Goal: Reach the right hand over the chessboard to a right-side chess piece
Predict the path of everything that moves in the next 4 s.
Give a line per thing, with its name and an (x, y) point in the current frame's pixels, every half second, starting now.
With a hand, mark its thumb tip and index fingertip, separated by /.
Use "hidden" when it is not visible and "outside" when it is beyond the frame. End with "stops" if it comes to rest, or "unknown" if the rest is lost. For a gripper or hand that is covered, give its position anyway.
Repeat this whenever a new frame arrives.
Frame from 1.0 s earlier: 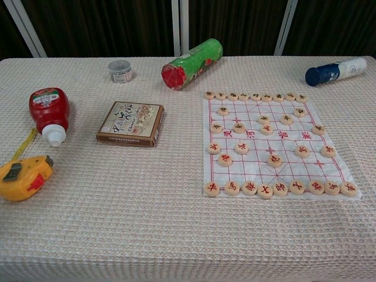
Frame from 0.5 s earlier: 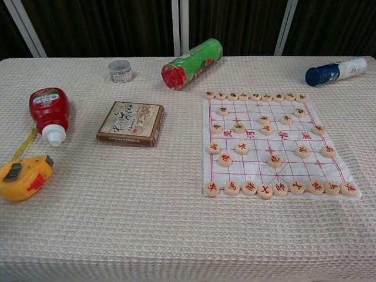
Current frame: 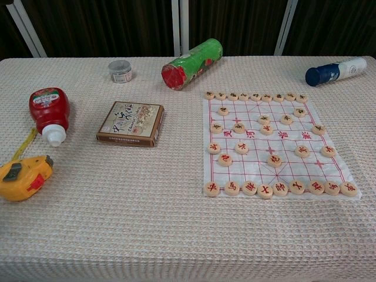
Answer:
round wooden chess piece with red character: (302, 152) (302, 152) (302, 152) (302, 151) (302, 151) (302, 144) (300, 140) stops
right robot hand: outside (357, 137)/(334, 102) (325, 155)/(310, 132) (308, 157)/(297, 139) (303, 158)/(296, 143) (301, 151)/(296, 138) (298, 146)/(291, 128) (310, 135)/(298, 98) (330, 118)/(317, 68)
left robot hand: outside (23, 34)/(37, 15) (28, 47)/(39, 22) (26, 51)/(37, 25) (25, 52)/(34, 27) (22, 55)/(32, 31) (20, 59)/(31, 36) (17, 46)/(27, 24) (10, 22)/(21, 4)

